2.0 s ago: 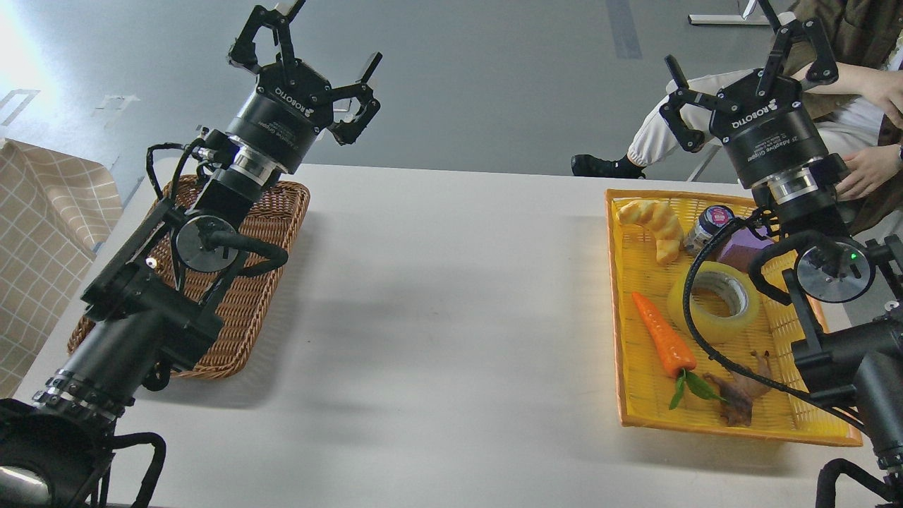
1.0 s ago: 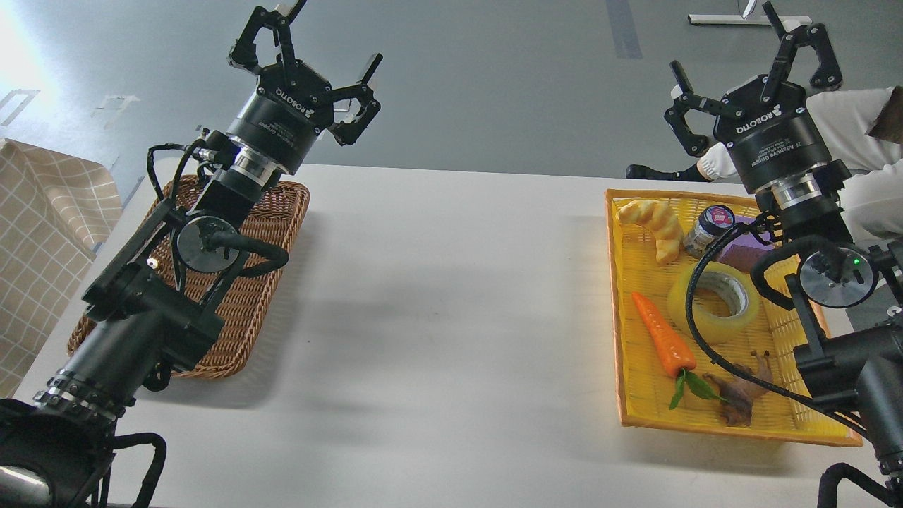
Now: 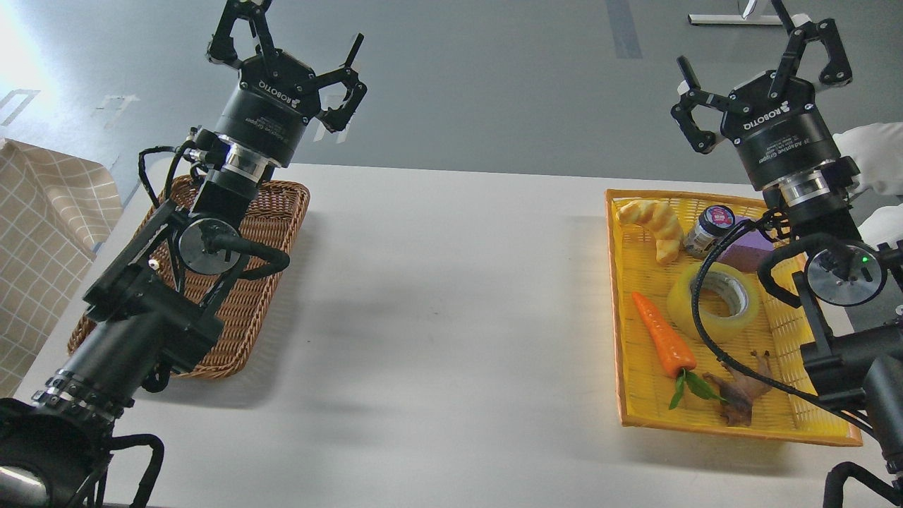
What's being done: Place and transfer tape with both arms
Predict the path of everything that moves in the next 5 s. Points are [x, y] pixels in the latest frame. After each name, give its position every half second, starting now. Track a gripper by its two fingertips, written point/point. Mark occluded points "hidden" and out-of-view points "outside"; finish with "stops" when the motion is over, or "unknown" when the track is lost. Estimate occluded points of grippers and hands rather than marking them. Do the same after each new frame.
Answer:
robot's right gripper: outside/[689, 53] outside/[701, 48] outside/[709, 45] outside/[709, 46] outside/[708, 49] [811, 1]/[737, 71] [766, 20]/[732, 89] [710, 96]/[725, 143] [729, 133]/[772, 158] [739, 164]/[792, 180] [745, 232]/[805, 231]

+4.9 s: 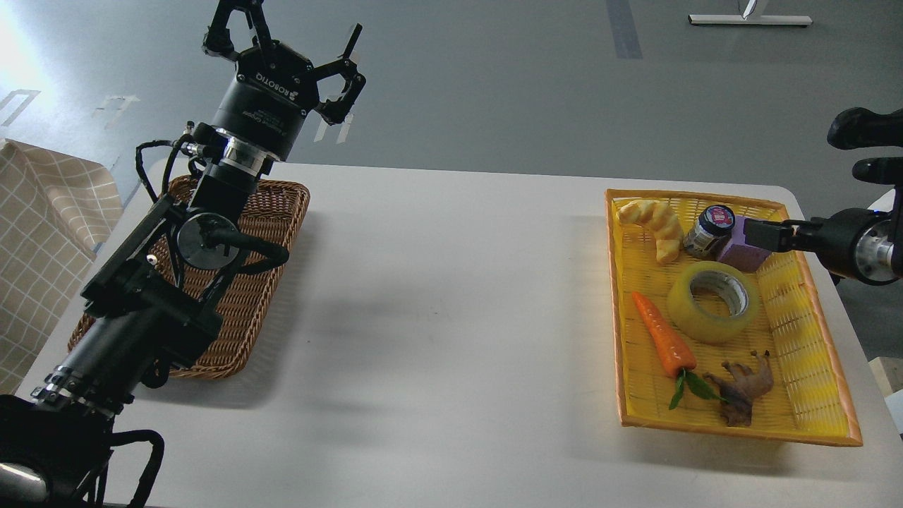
yellow tape roll: [713, 302] [713, 302] [713, 302] [713, 302] [704, 258] [683, 200] [613, 170] [546, 152] [496, 179] [458, 218] [457, 249]
robot's right gripper: [744, 225]/[805, 225] [730, 273]/[789, 268] [716, 297]/[762, 292] [716, 298]/[743, 296] [729, 271]/[729, 271] [722, 184]/[722, 184] [644, 131]/[644, 131] [572, 141]/[572, 141] [522, 166]/[522, 166] [481, 206]/[481, 206] [476, 238]/[476, 238]

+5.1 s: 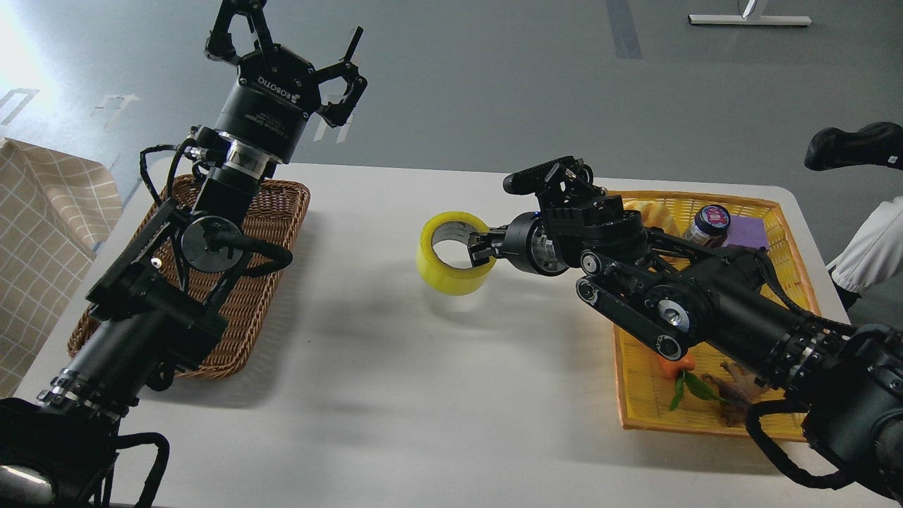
yellow tape roll: [457, 254] [468, 271] [468, 281] stops
robot's right gripper: [479, 242]/[479, 242] [488, 257]/[488, 257] [488, 266]/[488, 266] [487, 267]/[487, 267] [488, 270]/[490, 269] [475, 278]/[504, 266] [448, 255]/[497, 237] [463, 158]/[517, 145] [572, 44]/[612, 66] outside/[720, 12] outside/[805, 37]

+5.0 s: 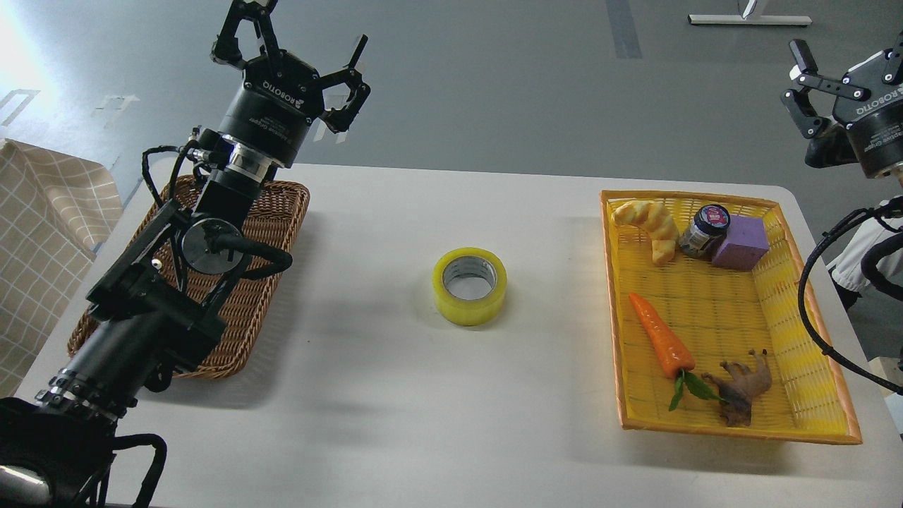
robot's left gripper: outside/[356, 34] outside/[345, 29] outside/[336, 36] outside/[358, 55] [337, 16]/[358, 72] [337, 4]/[336, 48] [395, 62]/[369, 82] [412, 64]/[385, 84] [446, 164]/[405, 145] [448, 221]/[411, 182] [472, 243]/[438, 204]
robot's right gripper: outside/[805, 38] [878, 11]/[782, 62] outside/[772, 32] outside/[774, 25] outside/[779, 47] [876, 8]/[777, 59] [872, 12]/[774, 63] [871, 14]/[773, 65] [869, 18]/[772, 68] [861, 46]/[768, 92] [849, 57]/[759, 101]

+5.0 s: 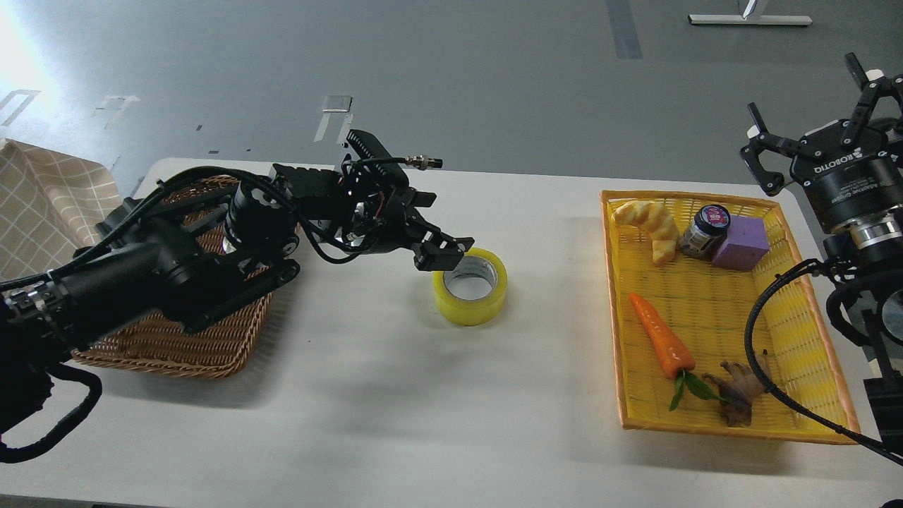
yellow tape roll: [470, 286] [470, 286] [470, 286] [470, 286] [471, 284] [477, 269] [481, 209] [389, 141] [301, 151] [230, 205] [196, 249]
robot's left gripper: [475, 244]/[441, 205] [476, 244]/[435, 210] [479, 260]/[440, 230] [462, 271]/[422, 245] [462, 275]/[439, 261] [459, 271]/[459, 271] [458, 182]/[458, 182] [378, 109]/[378, 109] [262, 125]/[262, 125] [184, 190]/[184, 190] [171, 233]/[171, 233]
robot's right gripper: [848, 58]/[758, 101] [845, 68]/[756, 110] [843, 75]/[756, 117] [842, 81]/[755, 122] [842, 83]/[755, 124] [841, 89]/[756, 129] [836, 91]/[751, 130] stops

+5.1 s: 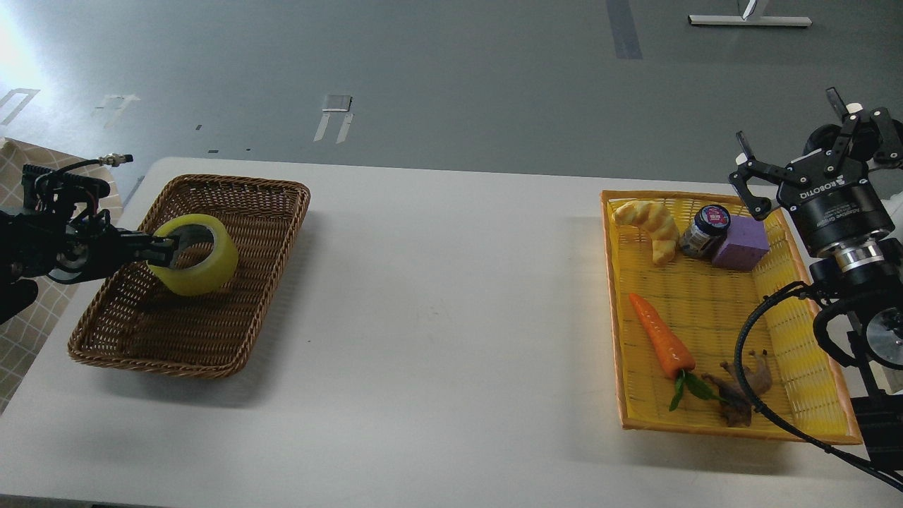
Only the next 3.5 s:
yellow tape roll: [193, 255] [193, 268] stops
robot's left gripper: [169, 242]/[169, 242] [170, 256]/[170, 256] [186, 262]/[149, 255] [198, 216]/[156, 213] [224, 13]/[195, 52] outside outside outside
robot's right gripper: [831, 91]/[747, 130] [831, 91]/[747, 130] [832, 91]/[747, 130] [831, 92]/[747, 131] [833, 86]/[748, 125] [848, 25]/[754, 73] outside/[788, 38] outside/[748, 30]

